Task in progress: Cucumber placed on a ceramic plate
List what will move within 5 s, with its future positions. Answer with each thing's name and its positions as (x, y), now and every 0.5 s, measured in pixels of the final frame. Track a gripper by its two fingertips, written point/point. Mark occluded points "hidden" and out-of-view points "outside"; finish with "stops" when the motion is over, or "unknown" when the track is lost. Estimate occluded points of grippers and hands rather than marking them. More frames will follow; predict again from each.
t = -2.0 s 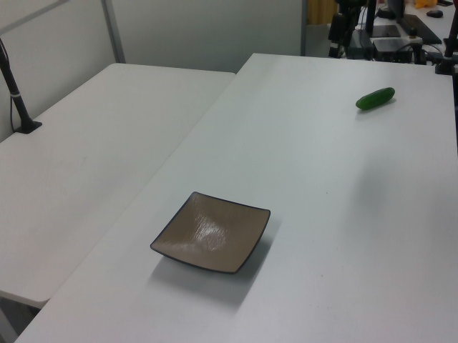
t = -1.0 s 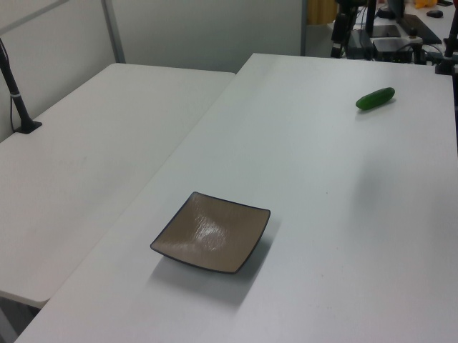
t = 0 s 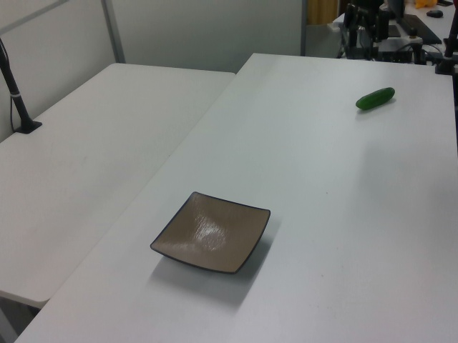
green cucumber: (375, 99) (375, 99) (375, 99) (375, 99) (375, 99) (375, 99) (375, 99) (378, 100) (380, 94) (383, 76) (377, 66)
gripper: (353, 48)/(373, 57) (359, 45)/(377, 54) (361, 48)/(377, 59) (363, 65)/(377, 77) (364, 82)/(378, 94) (365, 93)/(380, 105) (367, 98)/(381, 108) (371, 102)/(378, 107) (371, 99)/(379, 105) (376, 75)/(383, 81) (370, 66)/(375, 72)

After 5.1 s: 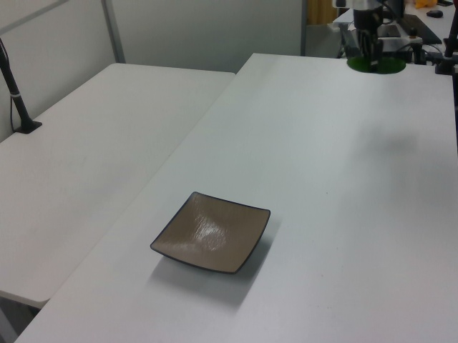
green cucumber: (376, 65) (349, 82) (312, 99) (262, 137) (231, 185) (215, 213) (207, 224) (207, 228) stops
gripper: (368, 67)/(373, 72) (343, 82)/(344, 88) (306, 100)/(304, 105) (257, 136)/(252, 141) (225, 182)/(220, 188) (210, 210)/(204, 216) (207, 209)/(199, 218) (207, 179)/(196, 193) (260, 119)/(248, 131) (330, 68)/(318, 80) (367, 51)/(354, 63)

